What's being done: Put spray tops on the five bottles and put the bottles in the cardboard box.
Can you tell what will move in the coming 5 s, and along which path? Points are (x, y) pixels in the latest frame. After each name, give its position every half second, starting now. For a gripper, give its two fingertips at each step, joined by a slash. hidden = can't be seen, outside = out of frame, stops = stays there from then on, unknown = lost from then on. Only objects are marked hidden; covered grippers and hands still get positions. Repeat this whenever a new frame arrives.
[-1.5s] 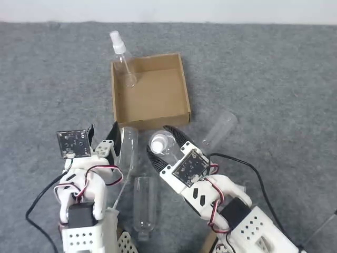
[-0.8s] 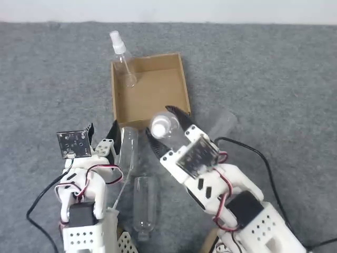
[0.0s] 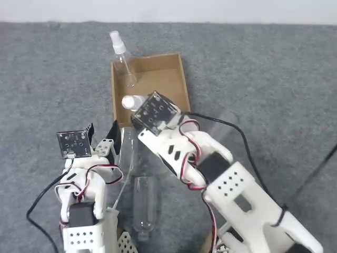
clear bottle with white spray top: (146, 110) (145, 99) (143, 89) (142, 81) (140, 83) (134, 81) (132, 80) (130, 81) stops
left gripper: (92, 123)/(116, 120) (88, 123)/(112, 119) (83, 123)/(108, 118) (80, 123)/(104, 117) stops
right gripper: (131, 116)/(153, 94) (130, 104)/(152, 85) (129, 91)/(151, 76) (128, 81)/(151, 70) (126, 81)/(149, 73) (121, 79)/(143, 71) (120, 78)/(142, 71) (118, 78)/(140, 72) (114, 79)/(141, 71) (114, 80)/(143, 72) (116, 83)/(143, 74)

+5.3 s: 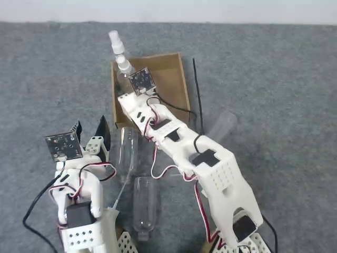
right gripper: (117, 84)/(144, 75) (123, 86)/(150, 77) (130, 88)/(156, 79) (135, 90)/(162, 81) (139, 92)/(166, 82) (143, 94)/(171, 83) (158, 101)/(184, 89) (187, 116)/(211, 99) (198, 130)/(214, 108) (203, 142)/(212, 115) (205, 145)/(211, 118)

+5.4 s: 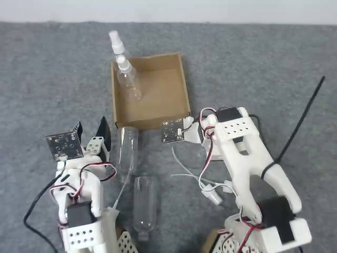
right gripper: (206, 148)/(210, 121) (209, 147)/(212, 121) (208, 145)/(218, 121) (205, 141)/(225, 122) (206, 140)/(226, 122) (211, 144)/(222, 123) (217, 147)/(221, 126) (218, 148)/(223, 129) (217, 147)/(226, 131) (214, 145)/(229, 132) (208, 142)/(224, 130)

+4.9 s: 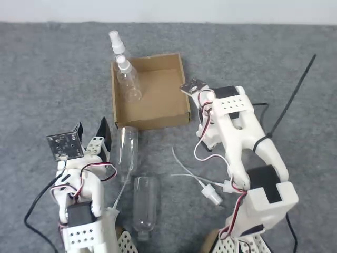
clear uncapped bottle: hidden hidden (209, 150) hidden hidden hidden hidden hidden (250, 121) stops
left gripper: (81, 122)/(104, 116) (81, 122)/(104, 116) (81, 122)/(104, 116) (81, 122)/(104, 116) (81, 122)/(104, 116) (81, 122)/(104, 116) (81, 122)/(105, 116) (84, 122)/(107, 116) (86, 121)/(110, 116) (104, 119)/(129, 120) (129, 120)/(154, 126)
right gripper: (210, 142)/(226, 130) (202, 142)/(219, 131) (196, 148)/(214, 137) (202, 154)/(224, 142) (204, 145)/(228, 135) (206, 136)/(233, 127) (211, 128)/(240, 121) (222, 121)/(250, 117) (232, 114)/(261, 113) (235, 111)/(263, 110) (235, 111)/(263, 110)

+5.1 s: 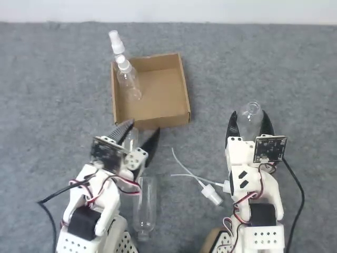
clear uncapped bottle: (250, 121) (250, 121) (254, 121) (257, 121) (258, 121) (259, 121) (262, 121) (262, 121) (259, 121) (266, 121) (285, 122)
white spray top with tube: (216, 183) (216, 183) (216, 183) (216, 183) (216, 183) (216, 183) (217, 182) (215, 176) (210, 166) stops
left gripper: (134, 120)/(160, 127) (155, 135)/(178, 147) (168, 148)/(187, 163) (175, 154)/(191, 171) (179, 156)/(192, 173) (182, 158)/(193, 174) (186, 161)/(194, 175) (186, 163)/(191, 172) (179, 159)/(183, 165) (169, 154)/(178, 165) (171, 152)/(185, 168)
right gripper: (235, 111)/(263, 110) (235, 111)/(263, 110) (239, 111)/(267, 110) (243, 111)/(271, 111) (244, 111)/(271, 111) (244, 111)/(272, 111) (249, 111)/(276, 113) (248, 111)/(276, 112) (245, 110)/(272, 111) (252, 110)/(280, 112) (272, 108)/(300, 117)

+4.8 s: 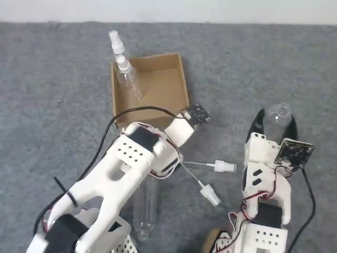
clear uncapped bottle: (277, 122) (297, 123) (326, 135) hidden hidden hidden hidden hidden hidden (334, 142) (327, 136)
left gripper: (161, 150)/(174, 164) (187, 155)/(201, 173) (208, 147)/(221, 168) (224, 157)/(233, 180) (223, 155)/(232, 177) (223, 157)/(231, 178) (223, 161)/(228, 175) (221, 165)/(225, 174) (217, 161)/(220, 169) (217, 157)/(220, 165) (211, 146)/(215, 153)
right gripper: (264, 109)/(292, 114) (285, 108)/(313, 120) (322, 120)/(336, 141) (336, 130)/(336, 155) (336, 128)/(336, 153) (336, 128)/(336, 153) (336, 128)/(336, 153) (336, 128)/(336, 153) (336, 127)/(336, 152) (333, 124)/(336, 148) (321, 117)/(336, 139)

